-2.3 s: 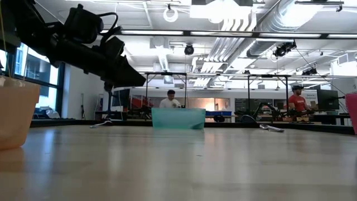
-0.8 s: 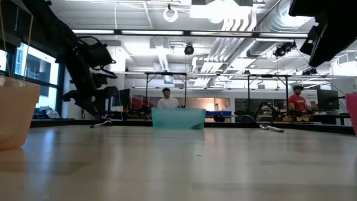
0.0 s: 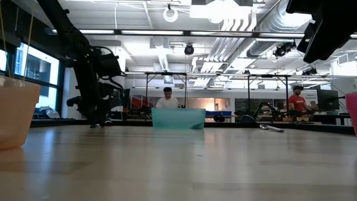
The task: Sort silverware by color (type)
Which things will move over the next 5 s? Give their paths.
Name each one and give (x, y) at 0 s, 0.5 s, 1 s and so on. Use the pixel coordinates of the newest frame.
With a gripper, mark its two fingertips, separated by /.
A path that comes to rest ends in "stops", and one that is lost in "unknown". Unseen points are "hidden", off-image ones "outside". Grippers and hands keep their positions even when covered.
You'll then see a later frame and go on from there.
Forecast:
purple spoon: (102, 124) (108, 124) (126, 104) (170, 80) (180, 99) hidden hidden hidden hidden hidden hidden
silver spoon: (271, 128) (271, 128) (271, 128) (271, 128) (271, 128) (271, 128) (271, 128) (271, 128) (249, 122) (220, 98) (182, 46)
robot's left gripper: (97, 126)/(103, 127) (98, 128)/(98, 129) (114, 98)/(114, 98) (160, 81)/(160, 81) (169, 108)/(169, 108) (171, 94)/(172, 94) (158, 69)/(158, 69) (137, 79)/(137, 79) (135, 67)/(135, 67) (138, 66)/(138, 62) (172, 53)/(172, 42)
robot's right gripper: (308, 61)/(308, 61) (307, 61)/(307, 61) (307, 61)/(307, 61) (303, 61)/(303, 61) (302, 60)/(302, 60) (268, 74)/(271, 75) (265, 98)/(273, 99) (268, 132)/(275, 131) (259, 130)/(260, 130) (206, 101)/(207, 101) (180, 46)/(180, 46)

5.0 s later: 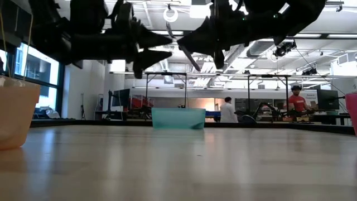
silver spoon: (182, 46) (182, 44) (172, 36) (141, 39) (107, 44) hidden hidden hidden hidden hidden hidden
robot's left gripper: (172, 53)/(172, 42) (185, 37)/(185, 29) (182, 26)/(182, 25) (156, 38)/(156, 38) (101, 23)/(101, 23) (11, 12)/(11, 11) outside outside (91, 47)/(91, 47) (121, 59)/(121, 59) (111, 57)/(111, 57)
robot's right gripper: (180, 46)/(180, 46) (179, 41)/(180, 42) (180, 43)/(181, 50) (198, 84)/(199, 86) (211, 84)/(211, 84) (210, 84)/(210, 84) (210, 85)/(210, 85) (210, 85)/(210, 85) (208, 81)/(208, 81) (221, 79)/(221, 79) (249, 64)/(249, 64)

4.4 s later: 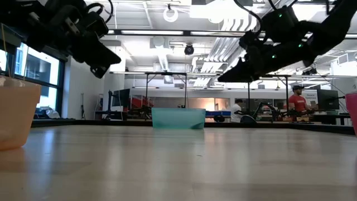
robot's left gripper: (120, 61)/(120, 61) (113, 58)/(113, 58) (100, 58)/(100, 58) (93, 47)/(93, 47) (98, 57)/(98, 57) (99, 62)/(99, 62) stops
robot's right gripper: (216, 80)/(216, 80) (247, 64)/(247, 64) (259, 65)/(259, 65) (271, 58)/(271, 58) stops

